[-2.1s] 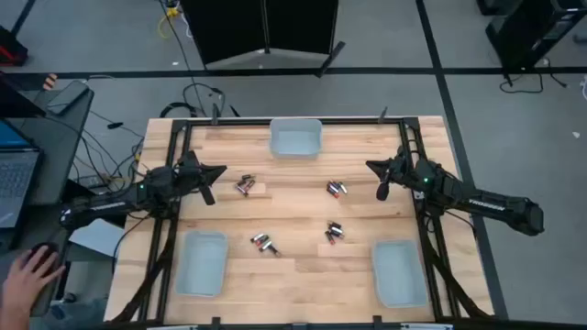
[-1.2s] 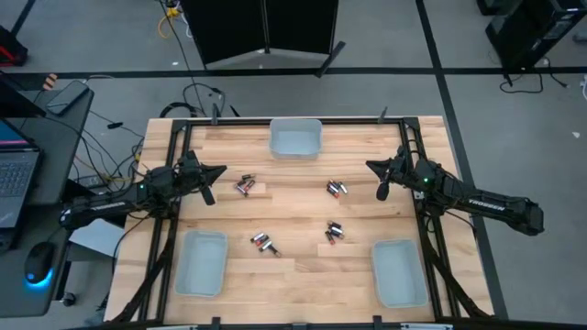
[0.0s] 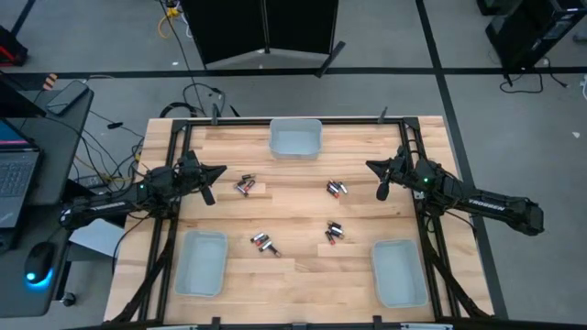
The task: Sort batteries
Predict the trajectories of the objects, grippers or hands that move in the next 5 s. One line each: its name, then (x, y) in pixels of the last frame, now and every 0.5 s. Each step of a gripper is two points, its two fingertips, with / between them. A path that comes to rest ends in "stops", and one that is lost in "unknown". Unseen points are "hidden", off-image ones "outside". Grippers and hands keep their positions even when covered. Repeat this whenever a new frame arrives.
robot's right gripper: (366, 163)/(366, 162) (375, 149)/(376, 148) (374, 149)/(375, 148) (373, 146)/(374, 145) (374, 144)/(374, 144) (355, 167)/(355, 167) (350, 191)/(353, 189) (344, 193)/(350, 189) (340, 193)/(346, 188) (343, 192)/(348, 188) (347, 193)/(350, 190)

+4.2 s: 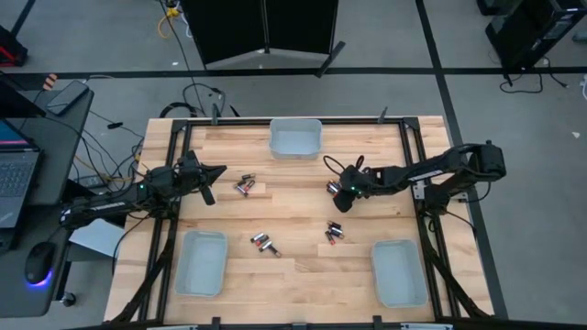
robot's left gripper: (227, 168)/(227, 168) (227, 168)/(227, 168) (227, 168)/(227, 168) (227, 168)/(227, 168) (227, 168)/(227, 168) (227, 168)/(227, 168) (227, 168)/(227, 168) (227, 168)/(227, 168) (225, 164)/(226, 164) (231, 175)/(231, 175) (244, 179)/(244, 180)
robot's right gripper: (340, 192)/(346, 187) (345, 191)/(348, 189) (353, 190)/(355, 188) (365, 203)/(367, 200) (397, 261)/(398, 257) (390, 266)/(390, 262) (390, 264)/(391, 260) (395, 267)/(396, 257) (355, 249)/(355, 245) (315, 223)/(315, 223) (314, 202)/(314, 201)

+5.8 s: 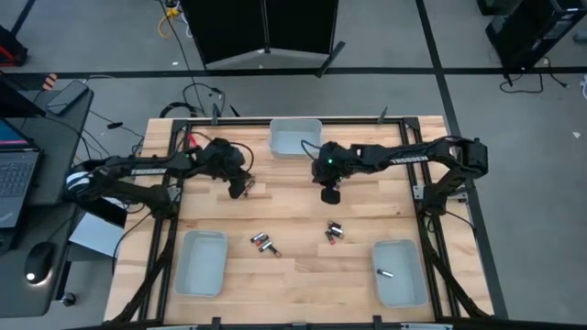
robot's left gripper: (252, 177)/(252, 177) (252, 167)/(254, 171) (246, 173)/(247, 178) (252, 171)/(254, 177) (252, 173)/(253, 175) (253, 167)/(254, 169) (274, 140)/(275, 142) (293, 133)/(293, 135) (292, 141)/(292, 143) stops
robot's right gripper: (314, 182)/(314, 181) (310, 171)/(311, 170) (303, 182)/(303, 178) (303, 182)/(304, 179) (304, 182)/(304, 179) (307, 181)/(307, 179) (318, 178)/(318, 177) (328, 187)/(328, 185) stops

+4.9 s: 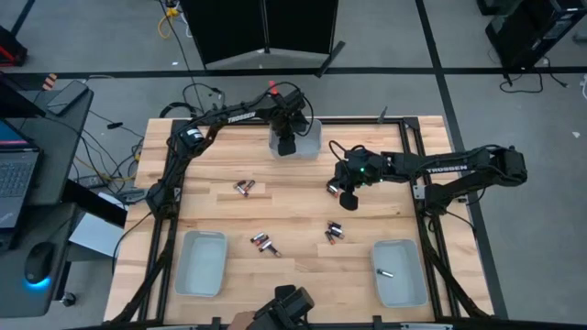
robot's left gripper: (292, 141)/(292, 143) (291, 142)/(292, 144) (290, 142)/(291, 145) (292, 138)/(293, 143) (295, 142)/(295, 147) (293, 160)/(294, 165) (291, 181)/(291, 186) stops
robot's right gripper: (328, 185)/(329, 184) (329, 184)/(329, 183) (329, 184)/(329, 183) (329, 185)/(329, 183) (333, 186)/(333, 184) (333, 191)/(333, 189) (332, 213)/(334, 207) (334, 237)/(337, 230) (330, 246)/(336, 239) stops

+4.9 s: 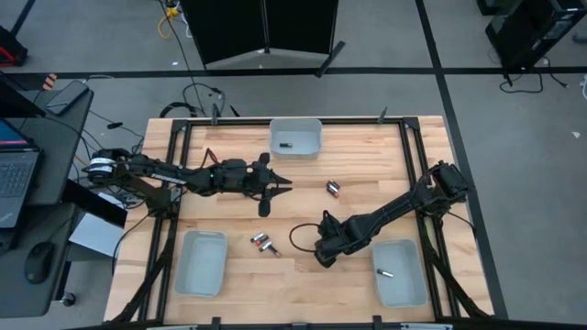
red and black battery: hidden hidden hidden hidden hidden (287, 210) (288, 204) (289, 201) (289, 201) (290, 197) hidden
robot's left gripper: (292, 183)/(292, 189) (292, 183)/(292, 189) (293, 182)/(293, 188) (279, 184)/(278, 189) (277, 184)/(276, 189) (279, 188)/(278, 196) (287, 193)/(285, 207) (290, 198)/(288, 212) (296, 199)/(294, 206) (293, 195)/(292, 199) (275, 204)/(275, 208)
robot's right gripper: (331, 246)/(337, 240) (333, 245)/(335, 242) (326, 252)/(328, 248) (300, 243)/(301, 240) (283, 231)/(283, 228) (290, 210)/(290, 206) (289, 206)/(289, 202) (289, 204)/(289, 200) (289, 205)/(289, 201) stops

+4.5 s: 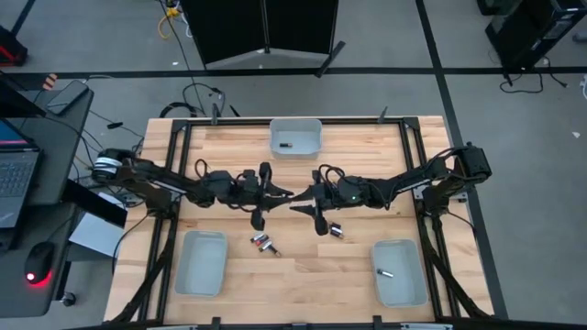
robot's left gripper: (293, 195)/(292, 199) (275, 204)/(275, 208) (240, 232)/(240, 236) (219, 248)/(220, 251) (212, 248)/(213, 251) (214, 256)/(214, 259) (212, 265)/(211, 269) (207, 271)/(207, 275) (207, 268)/(206, 277) (218, 260)/(218, 262) (243, 246)/(243, 246)
robot's right gripper: (290, 207)/(290, 200) (292, 209)/(292, 199) (294, 208)/(295, 199) (295, 209)/(296, 200) (296, 209)/(296, 200) (296, 209)/(296, 200) (296, 209)/(296, 200) (296, 209)/(296, 200) (296, 209)/(296, 200) (305, 206)/(305, 197) (313, 218)/(312, 208)

